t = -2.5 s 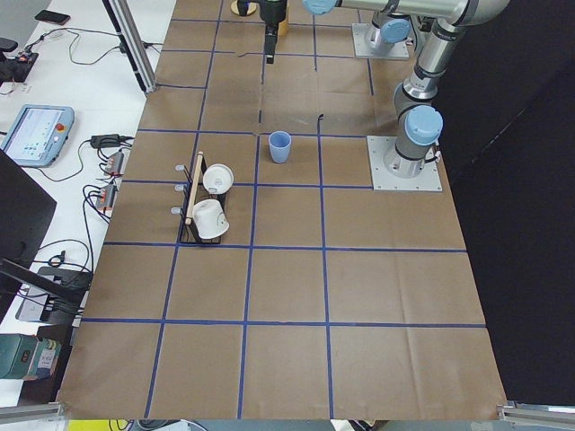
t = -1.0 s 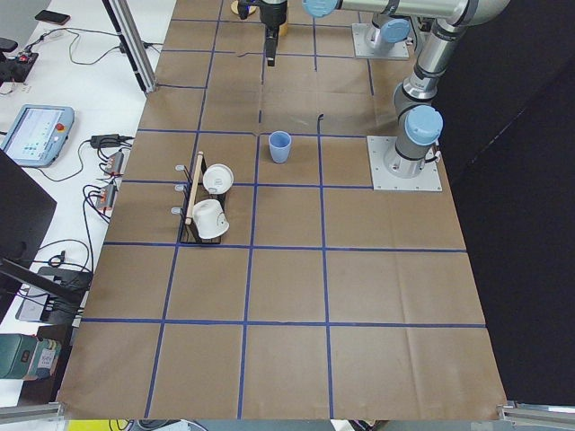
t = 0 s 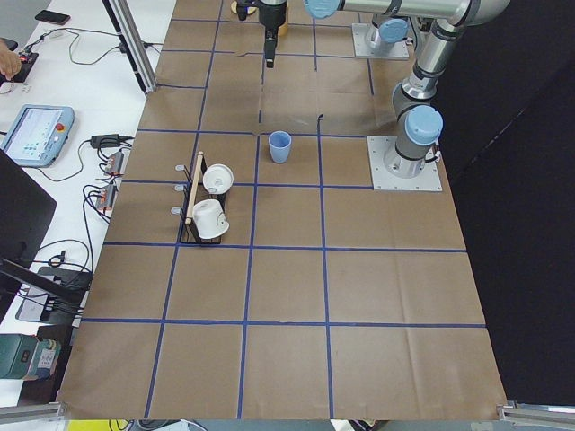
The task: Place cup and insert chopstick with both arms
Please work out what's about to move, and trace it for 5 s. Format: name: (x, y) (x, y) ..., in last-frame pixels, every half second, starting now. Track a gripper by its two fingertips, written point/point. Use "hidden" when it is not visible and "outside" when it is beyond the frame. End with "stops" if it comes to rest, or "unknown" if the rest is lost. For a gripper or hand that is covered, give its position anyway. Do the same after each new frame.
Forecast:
light blue cup: (279, 147) (279, 147) (279, 147) (279, 147) (279, 147) (279, 147) (278, 143) (269, 121) (260, 100) (258, 88) (261, 82)
right gripper: (270, 67)/(270, 61) (270, 71)/(270, 64) (270, 96)/(270, 88) (273, 118)/(272, 109) (275, 139)/(274, 129) (278, 158)/(277, 148) (276, 150)/(276, 146) (270, 127)/(269, 122) (263, 103)/(262, 99) (262, 90)/(261, 85) (266, 84)/(263, 78)

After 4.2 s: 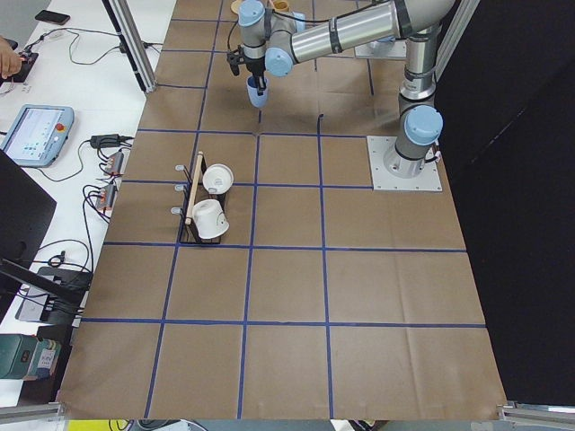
light blue cup: (257, 92) (259, 86) (262, 80) stops
pink chopstick: hidden hidden hidden hidden hidden hidden hidden (252, 48) (253, 55) (254, 60) (254, 60)
right gripper: (261, 94)/(260, 90) (264, 88)/(262, 82) (267, 81)/(264, 75) (265, 73)/(262, 67) (261, 64)/(260, 58) (258, 55)/(257, 49) (264, 56)/(264, 50) (271, 60)/(271, 54) (272, 60)/(272, 54) (274, 60)/(274, 54) (279, 60)/(279, 54)

